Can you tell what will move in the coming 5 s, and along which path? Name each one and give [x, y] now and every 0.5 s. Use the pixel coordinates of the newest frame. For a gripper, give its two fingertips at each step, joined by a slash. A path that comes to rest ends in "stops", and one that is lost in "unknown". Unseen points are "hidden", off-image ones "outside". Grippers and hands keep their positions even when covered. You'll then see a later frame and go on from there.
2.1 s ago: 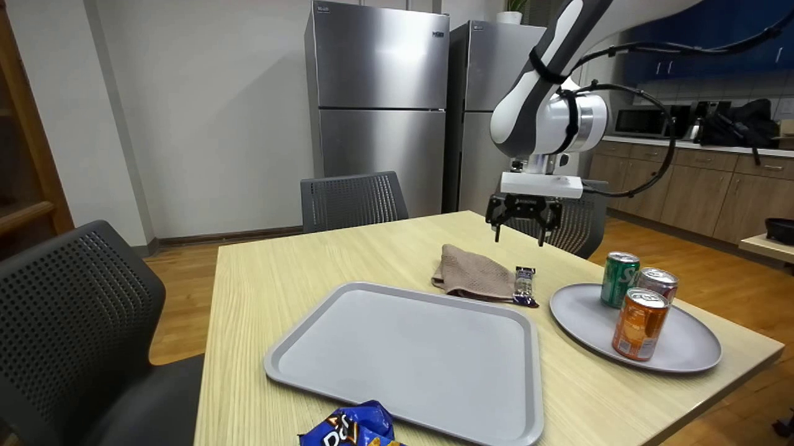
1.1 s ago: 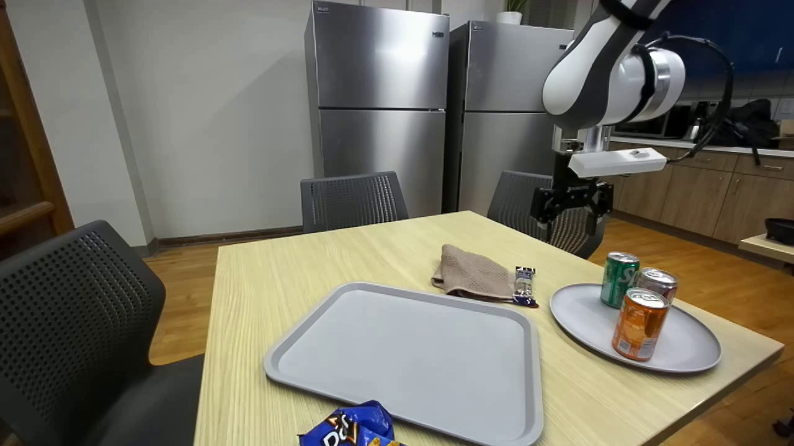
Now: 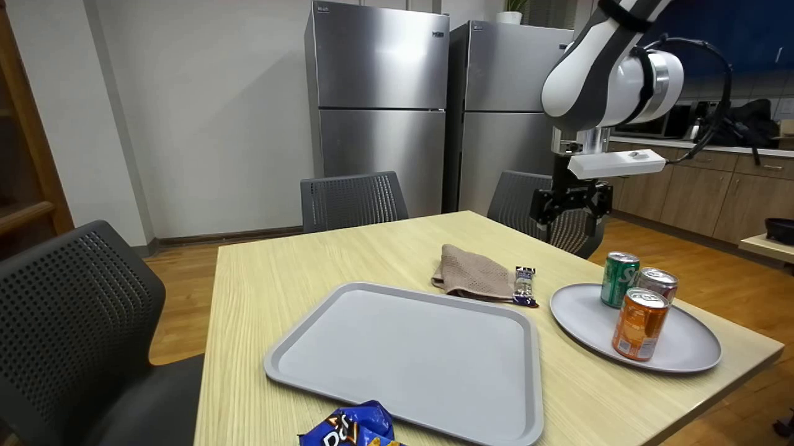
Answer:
orange soda can: [640, 325] [640, 325] [640, 325] [640, 325] [640, 325] [640, 325] [640, 325] [640, 325] [644, 324] [643, 322] [615, 309]
gripper: [587, 235]/[548, 242] [591, 239]/[552, 245] [612, 239]/[573, 246] [634, 250]/[595, 259] [647, 270]/[610, 282] [661, 277]/[624, 291] [665, 289]/[629, 305] [665, 297]/[628, 314] [657, 303]/[632, 314] [656, 303]/[632, 314] [640, 288]/[614, 297]

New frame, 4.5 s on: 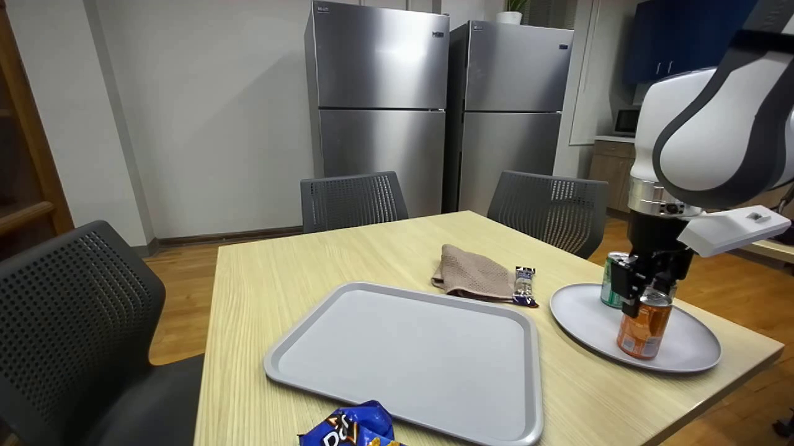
orange soda can: [645, 323] [617, 310] [589, 297] [560, 288] [525, 298] [494, 312] [464, 328] [438, 344] [432, 356] stops
gripper: [656, 303]/[632, 314] [642, 290]/[616, 299] [611, 269]/[584, 277] [573, 266]/[548, 276] [533, 273]/[508, 285] [506, 287]/[481, 302] [475, 301]/[448, 319] [445, 316]/[418, 336] [442, 327]/[415, 349] [443, 303]/[402, 332] [448, 256]/[406, 275]

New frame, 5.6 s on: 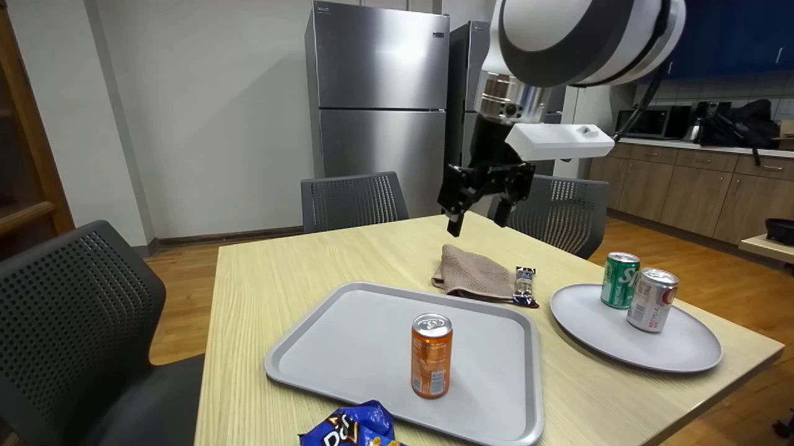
gripper: [495, 223]/[455, 234] [551, 217]/[513, 226] [594, 216]/[555, 223] [633, 218]/[590, 222] [649, 222]/[605, 224] [639, 233]/[595, 235] [646, 241]/[602, 244] [645, 250]/[601, 254] [645, 260]/[601, 264] [644, 262]/[602, 266] [637, 266]/[607, 268]

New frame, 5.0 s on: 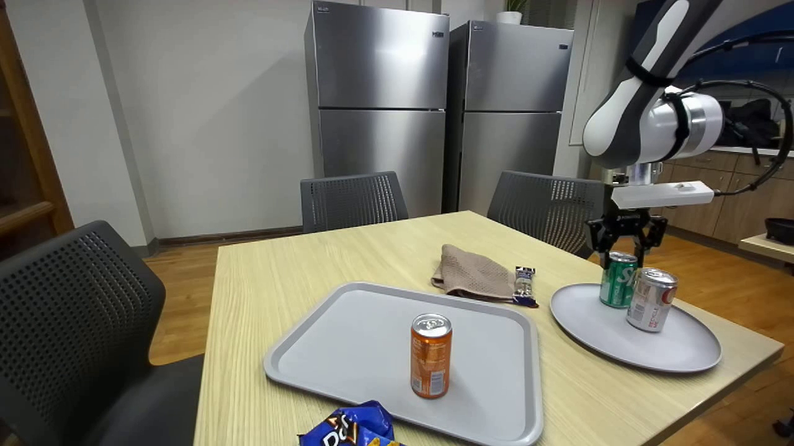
green soda can: [618, 280] [611, 267] [585, 257] [554, 248] [522, 246] [487, 255] [462, 268] [443, 278] [428, 291] [422, 303] [422, 309]
gripper: [637, 266]/[607, 268] [630, 256]/[602, 259] [607, 232]/[580, 236] [574, 224]/[548, 228] [538, 228]/[514, 233] [501, 238]/[477, 245] [475, 249]/[451, 257] [457, 260]/[432, 268] [442, 271]/[417, 282] [435, 282]/[410, 293] [438, 279]/[406, 294]

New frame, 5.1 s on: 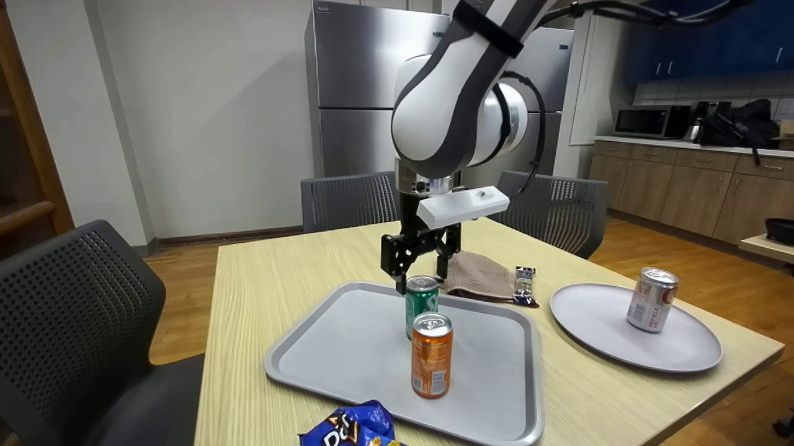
gripper: [439, 277]/[404, 292] [436, 243]/[398, 258] [453, 217]/[417, 231] [475, 213]/[444, 226] [475, 214]/[444, 227] [486, 211]/[455, 223] [511, 201]/[483, 213] [548, 205]/[523, 219] [600, 217]/[573, 229] [645, 227]/[612, 239] [655, 245]/[615, 254]

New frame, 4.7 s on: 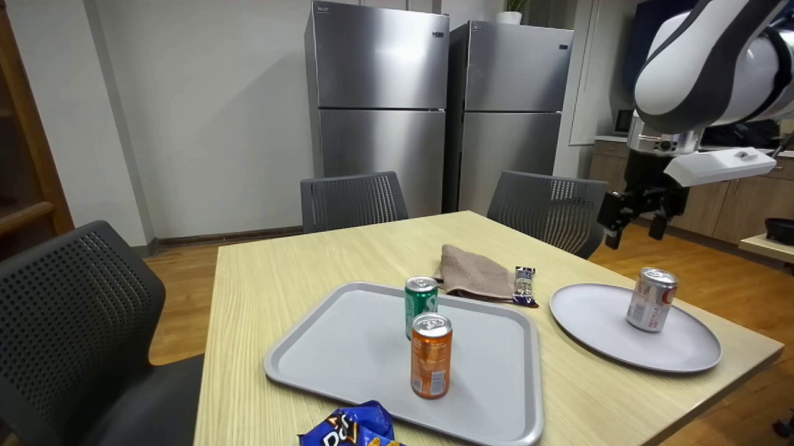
silver soda can: [651, 300] [651, 300] [651, 300] [651, 300] [651, 300] [651, 300] [651, 300] [651, 300] [650, 300] [637, 292] [595, 273]
gripper: [652, 237]/[615, 247] [662, 248]/[619, 255] [686, 258]/[638, 264] [685, 266]/[637, 273] [679, 276]/[631, 284] [674, 280]/[627, 287] [672, 281]/[624, 287] [676, 285]/[626, 288] [669, 287]/[632, 289] [661, 285]/[629, 287] [610, 254]/[583, 259]

